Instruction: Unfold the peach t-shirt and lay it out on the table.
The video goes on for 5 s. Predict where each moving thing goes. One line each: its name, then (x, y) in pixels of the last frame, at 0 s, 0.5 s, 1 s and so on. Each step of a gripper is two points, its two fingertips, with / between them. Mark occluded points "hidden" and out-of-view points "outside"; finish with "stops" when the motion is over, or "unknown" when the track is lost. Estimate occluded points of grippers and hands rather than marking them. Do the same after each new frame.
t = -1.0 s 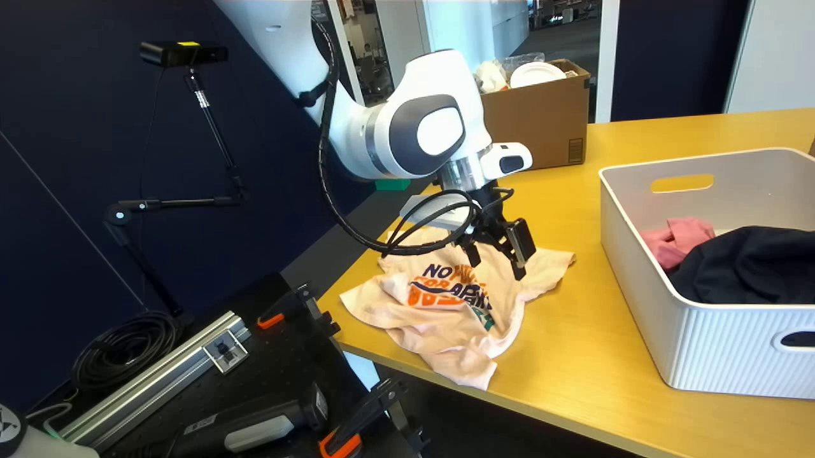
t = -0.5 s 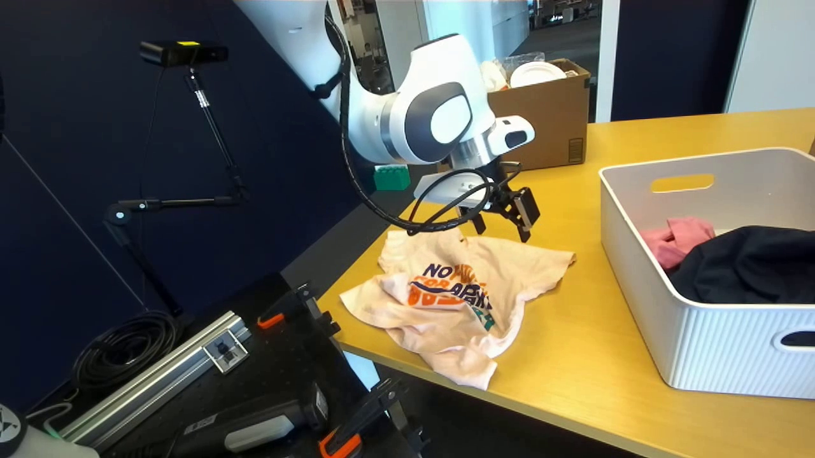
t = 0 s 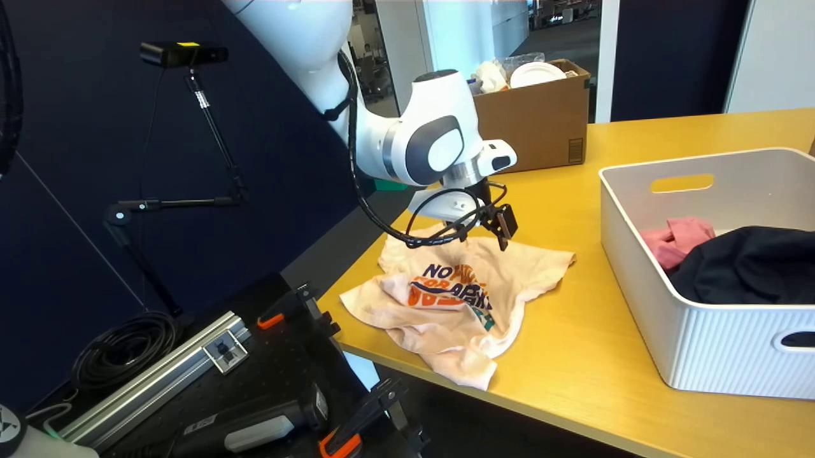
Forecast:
peach t-shirt: (455, 298) (455, 298) (455, 298) (456, 298) (463, 299) (475, 301) (481, 302) stops
gripper: (503, 247)/(466, 240) (527, 265)/(487, 255) (525, 265)/(486, 255) (525, 273)/(487, 262) (541, 279)/(502, 265) (576, 290)/(533, 274) (580, 274)/(536, 260) (563, 263)/(522, 251) (559, 270)/(518, 257) (562, 270)/(520, 259) (566, 272)/(524, 261)

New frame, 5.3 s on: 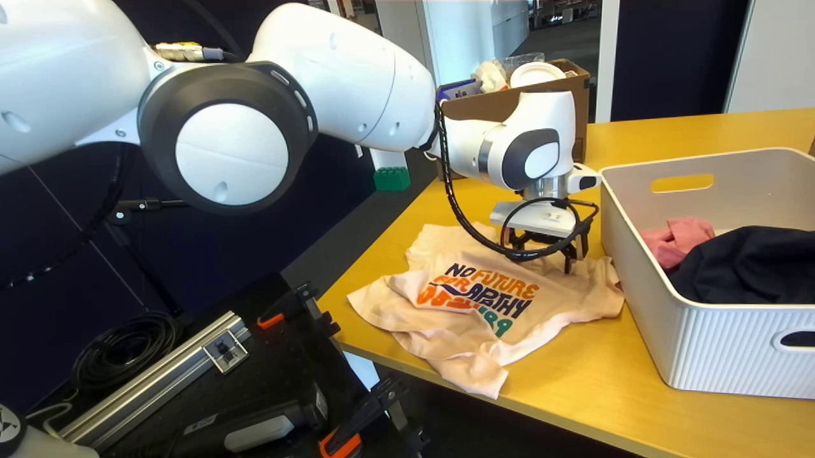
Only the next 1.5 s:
gripper: (566, 271)/(523, 261) (564, 261)/(521, 254) (549, 234)/(507, 231) (499, 212)/(464, 209)

